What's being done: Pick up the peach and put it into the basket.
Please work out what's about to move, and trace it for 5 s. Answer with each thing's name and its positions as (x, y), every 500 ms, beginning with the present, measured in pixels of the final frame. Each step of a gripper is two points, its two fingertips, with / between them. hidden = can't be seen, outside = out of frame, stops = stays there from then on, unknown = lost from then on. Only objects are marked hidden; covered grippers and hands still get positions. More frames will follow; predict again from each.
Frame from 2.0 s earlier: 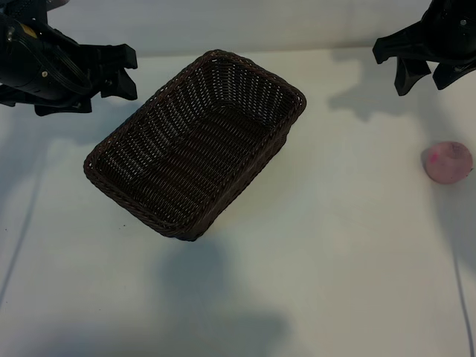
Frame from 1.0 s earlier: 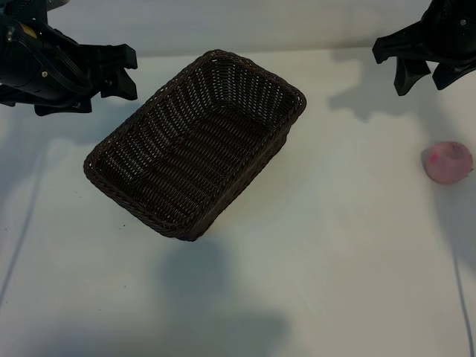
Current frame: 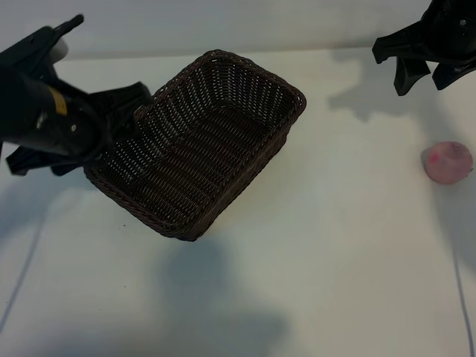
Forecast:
dark brown wicker basket: (196, 145) (196, 145) (196, 145) (196, 145) (196, 145) (196, 145) (198, 144) (206, 139) (217, 132) (215, 124) (228, 122)
robot's left gripper: (101, 154)/(136, 134) (68, 184)/(97, 153) (76, 200)/(105, 171) (109, 206)/(135, 178) (103, 207)/(128, 179) (114, 218)/(139, 191) (122, 221)/(142, 199) (135, 202)/(139, 197) (142, 192)/(147, 187) (135, 161)/(139, 156) (129, 125)/(135, 123)

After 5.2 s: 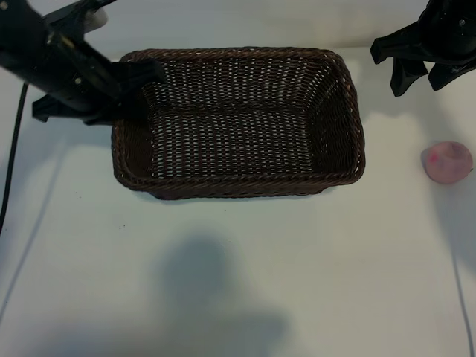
dark brown wicker basket: (239, 123) (273, 114) (272, 131) (270, 131) (274, 134) stops
robot's left gripper: (138, 121)/(144, 120) (182, 112)/(187, 110) (187, 124)/(192, 123) (183, 121)/(193, 119) (174, 126)/(204, 115) (108, 93)/(150, 87) (89, 90)/(131, 85) (91, 86)/(131, 80) (98, 97)/(136, 92) (101, 90)/(139, 85) (101, 90)/(139, 85)
robot's right gripper: (396, 91)/(430, 86) (396, 91)/(430, 86) (396, 91)/(430, 86) (396, 91)/(430, 86) (396, 91)/(430, 86) (396, 91)/(430, 86) (402, 90)/(432, 85) (421, 90)/(462, 81) (431, 119)/(471, 114) (441, 149)/outside (435, 169)/(463, 169)

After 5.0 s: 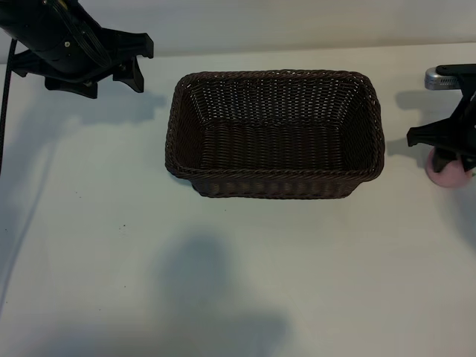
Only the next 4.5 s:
pink peach: (449, 166) (459, 143) (451, 128) (372, 112) (316, 121) (307, 144) (302, 151) stops
robot's right gripper: (437, 169)/(461, 169) (454, 155)/(457, 155) (472, 122)/(475, 122) (365, 99)/(368, 99) (317, 116)/(319, 116) (300, 134)/(325, 130) (306, 112)/(338, 104) (375, 91)/(411, 83) (421, 78)/(459, 73) (422, 78)/(460, 73)

